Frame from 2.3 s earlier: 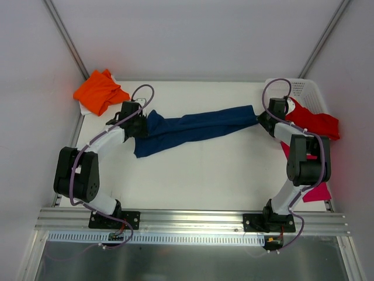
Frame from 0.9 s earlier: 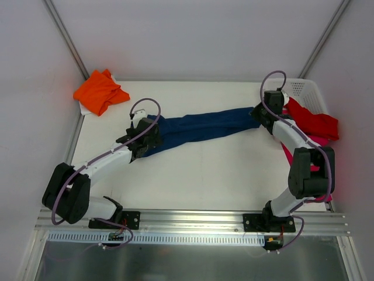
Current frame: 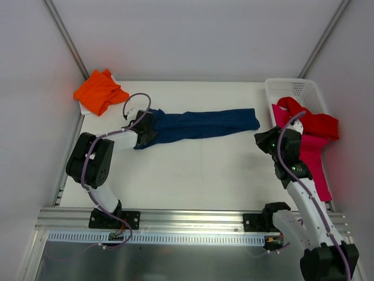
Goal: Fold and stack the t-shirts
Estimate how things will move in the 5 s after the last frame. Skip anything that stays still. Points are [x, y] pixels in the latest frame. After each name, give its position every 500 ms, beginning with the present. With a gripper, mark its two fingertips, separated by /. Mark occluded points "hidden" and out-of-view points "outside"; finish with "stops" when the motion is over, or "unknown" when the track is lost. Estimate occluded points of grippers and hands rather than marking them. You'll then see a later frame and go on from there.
navy blue t-shirt: [193, 125] [194, 119] [197, 112] [199, 105] [199, 105] [199, 105] [199, 105] [200, 104] [199, 110] [193, 125] [177, 145]
robot's left gripper: [151, 136]/[151, 136] [156, 113]/[157, 113] [166, 82]/[172, 72] [165, 66]/[167, 54] [200, 120]/[214, 114] [218, 136]/[234, 131] [230, 133]/[246, 126] [236, 129]/[245, 125] [237, 131]/[238, 131] [203, 170]/[204, 170] [160, 185]/[161, 185]
robot's right gripper: [256, 135]/[256, 135] [265, 147]/[265, 147] [269, 158]/[269, 158] [266, 167]/[266, 167] [266, 167]/[266, 167] [272, 167]/[272, 167] [273, 169]/[273, 169] [271, 170]/[271, 170] [271, 170]/[271, 170] [266, 165]/[266, 165] [251, 164]/[251, 164]

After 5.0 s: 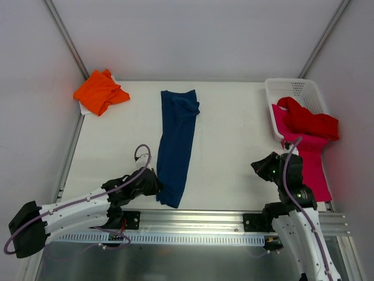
robot's left gripper: [162, 185]/[162, 185] [143, 167]/[163, 165] [153, 172]/[170, 172] [143, 166]/[160, 164] [113, 164]/[129, 156] [112, 166]/[129, 158] [114, 166]/[130, 159] stops
robot's right gripper: [252, 164]/[252, 164] [214, 146]/[232, 144] [183, 199]/[201, 192] [164, 190]/[183, 183] [136, 176]/[154, 171] [137, 181]/[151, 178] [150, 182]/[150, 182] [174, 178]/[174, 178] [185, 175]/[185, 175] [195, 184]/[195, 184] [160, 180]/[160, 180]

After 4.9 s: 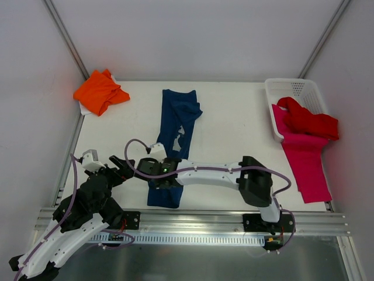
navy blue t-shirt: [174, 147] [174, 147] [175, 148] [175, 148] [175, 148] [175, 148] [175, 148] [177, 150] [181, 154] [182, 148] [182, 139]
robot's left gripper: [115, 167]/[133, 160] [118, 170]/[136, 163] [136, 176]/[155, 172] [142, 190]/[160, 186] [149, 194]/[165, 189] [156, 194]/[165, 190] [160, 192]/[163, 190] [163, 192]/[163, 192] [167, 196]/[167, 196] [171, 184]/[171, 184] [174, 164]/[174, 164]
robot's right gripper: [164, 179]/[164, 179] [159, 193]/[178, 186] [174, 188]/[195, 181] [188, 197]/[206, 193] [172, 198]/[186, 196] [171, 198]/[178, 198] [171, 199]/[176, 199] [184, 203]/[184, 203] [195, 203]/[195, 203] [200, 191]/[200, 191] [201, 168]/[201, 168]

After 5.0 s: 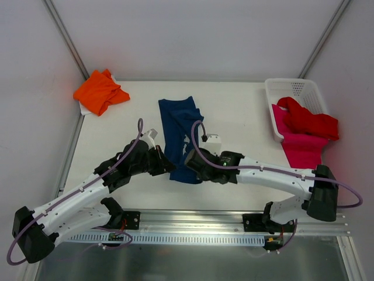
navy blue t-shirt: [182, 139] [180, 134] [181, 133] [181, 131] [181, 131] [181, 131] [181, 131] [180, 130] stops
robot's left gripper: [175, 167]/[175, 167] [166, 149]/[166, 148] [171, 148]/[171, 148] [170, 139]/[171, 138] [154, 138]/[169, 129] [140, 143]/[156, 137] [132, 159]/[149, 154] [129, 165]/[147, 159] [129, 166]/[147, 160] [129, 166]/[147, 160] [136, 166]/[153, 160]
robot's right gripper: [202, 171]/[202, 171] [191, 151]/[191, 151] [196, 147]/[196, 147] [188, 139]/[207, 139] [195, 136]/[215, 136] [188, 149]/[188, 149] [182, 158]/[182, 158] [180, 157]/[180, 157] [182, 143]/[182, 143] [176, 110]/[190, 111] [198, 137]/[216, 137]

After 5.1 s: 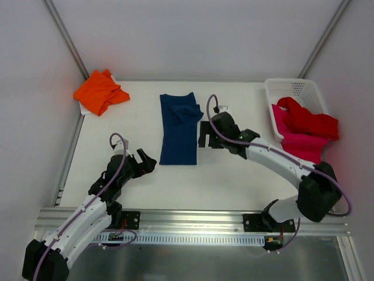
navy blue t-shirt: [180, 128] [180, 128] [180, 128] [183, 134] [187, 144] [186, 140] [187, 131] [189, 124] [191, 121] stops
robot's left gripper: [139, 166]/[155, 161] [157, 159]/[169, 155] [164, 157]/[171, 154] [166, 159]/[166, 158] [167, 164]/[167, 164] [166, 148]/[166, 148] [173, 123]/[174, 123] [173, 111]/[173, 111] [170, 113]/[181, 104] [160, 106]/[172, 97] [149, 127]/[161, 118]
robot's right gripper: [199, 141]/[218, 142] [191, 162]/[206, 165] [182, 154]/[195, 158] [192, 164]/[192, 164] [196, 176]/[196, 176] [198, 159]/[198, 159] [197, 137]/[197, 137] [199, 119]/[199, 119] [202, 112]/[216, 119] [213, 105]/[230, 112] [195, 111]/[195, 111]

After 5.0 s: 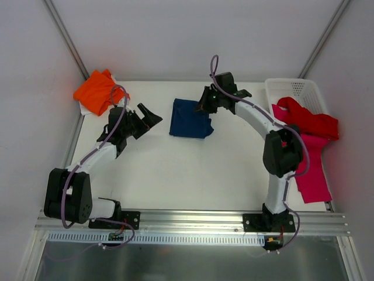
robot's left gripper: [149, 127]/[161, 118] [147, 130]/[160, 121] [149, 135]/[162, 126] [150, 136]/[163, 127] [151, 138]/[164, 129] [151, 138]/[164, 129] [165, 133]/[173, 123] [165, 125]/[174, 116] [161, 120]/[174, 112] [189, 117]/[190, 117] [189, 117]/[189, 116]
robot's right gripper: [195, 111]/[195, 111] [187, 101]/[187, 101] [205, 97]/[205, 97] [206, 88]/[206, 88] [193, 101]/[193, 101] [196, 108]/[196, 108] [200, 107]/[200, 107] [216, 108]/[217, 109] [224, 114]/[225, 114] [235, 118]/[236, 119] [236, 121]/[237, 121]

